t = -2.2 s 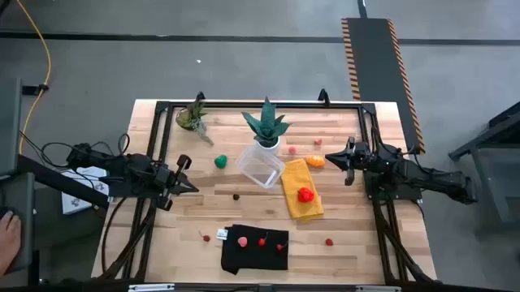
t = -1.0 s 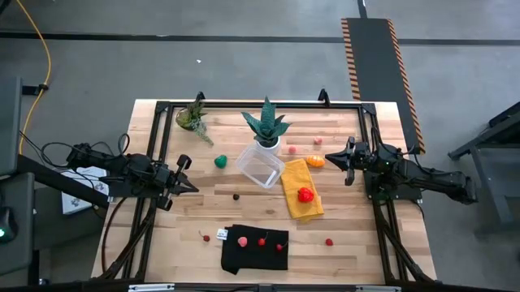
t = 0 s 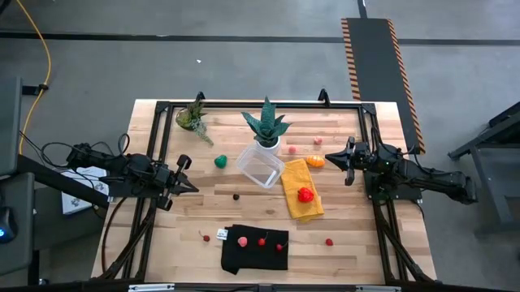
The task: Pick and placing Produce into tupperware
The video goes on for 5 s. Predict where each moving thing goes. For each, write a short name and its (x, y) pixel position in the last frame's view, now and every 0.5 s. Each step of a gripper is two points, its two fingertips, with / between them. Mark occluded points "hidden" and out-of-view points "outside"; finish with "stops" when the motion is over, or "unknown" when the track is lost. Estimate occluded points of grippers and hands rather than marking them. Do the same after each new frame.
robot's left gripper: (198, 192)/(198, 192) (198, 191)/(198, 191) (201, 182)/(201, 182) (203, 171)/(203, 171) stops
robot's right gripper: (324, 157)/(324, 157) (324, 157)/(324, 157) (325, 154)/(325, 154) (354, 123)/(354, 123) (335, 125)/(335, 125) (321, 138)/(323, 134) (315, 150)/(319, 141) (320, 167)/(323, 159) (318, 165)/(321, 156) stops

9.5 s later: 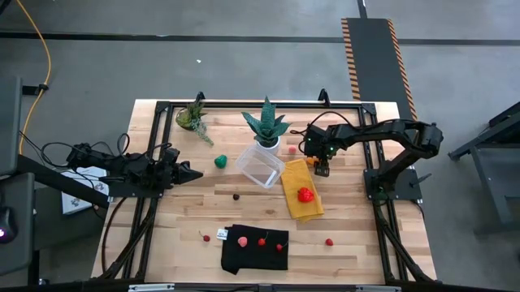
orange toy carrot: (314, 161) (317, 158) (318, 157) (314, 156) (317, 148) (303, 135) (282, 131) (264, 139) (257, 147) (256, 154) (257, 161)
robot's left gripper: (202, 175)/(202, 175) (202, 175)/(202, 175) (203, 175)/(203, 175) (203, 172)/(203, 172) (203, 170)/(203, 170) (203, 170)/(203, 170) (202, 176)/(202, 176) (202, 180)/(202, 180) (201, 185)/(201, 185) stops
robot's right gripper: (316, 167)/(317, 159) (318, 166)/(320, 158) (315, 163)/(317, 156) (310, 167)/(309, 161) (315, 156)/(310, 149) (302, 142)/(298, 132) (277, 137)/(278, 127) (258, 146)/(261, 137) (258, 154)/(262, 145) (256, 160)/(260, 151) (259, 168)/(262, 158)

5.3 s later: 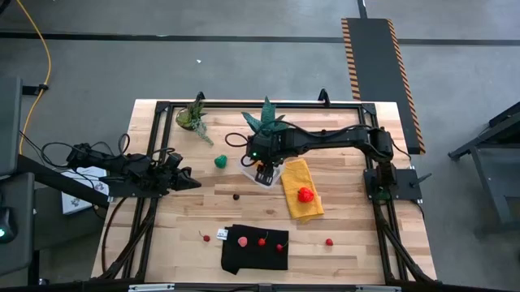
robot's right gripper: (261, 169)/(265, 160) (261, 165)/(266, 157) (260, 162)/(268, 156) (258, 163)/(266, 159) (258, 168)/(266, 163) (259, 169)/(268, 164) (258, 169)/(268, 163) (257, 170)/(267, 164) (261, 166)/(271, 160) (276, 154)/(288, 149) (305, 148)/(318, 143)

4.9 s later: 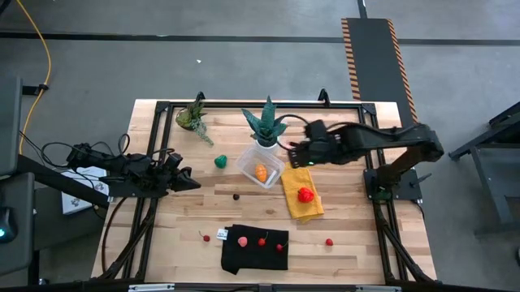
robot's left gripper: (200, 187)/(200, 187) (191, 168)/(191, 168) (168, 133)/(168, 133) (170, 110)/(170, 110) (168, 103)/(169, 103) (168, 99)/(168, 99) (194, 107)/(194, 107) (226, 113)/(226, 113) (222, 122)/(222, 122) (213, 129)/(213, 129) (208, 129)/(209, 134)
robot's right gripper: (299, 149)/(312, 144) (314, 147)/(327, 141) (325, 135)/(337, 126) (326, 129)/(335, 117) (331, 105)/(337, 93) (307, 89)/(313, 78) (304, 83)/(309, 73) (306, 91)/(311, 81) (308, 94)/(313, 84) (309, 95)/(314, 85) (310, 98)/(315, 89)

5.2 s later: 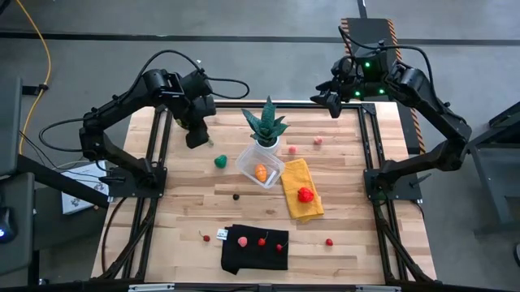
robot's left gripper: (205, 129)/(207, 137) (198, 134)/(201, 142) (197, 143)/(201, 148) (202, 151)/(208, 155) (203, 155)/(212, 157) (205, 155)/(212, 159) (204, 155)/(211, 160) (201, 162)/(205, 169) (200, 154)/(205, 160) (194, 152)/(201, 157) (197, 163)/(205, 168)
robot's right gripper: (310, 99)/(315, 90) (310, 103)/(315, 94) (309, 105)/(314, 95) (309, 105)/(314, 95) (309, 105)/(314, 96) (311, 109)/(316, 99) (312, 110)/(316, 100) (311, 110)/(316, 101) (310, 114)/(314, 104) (309, 119)/(312, 108) (308, 121)/(312, 111)

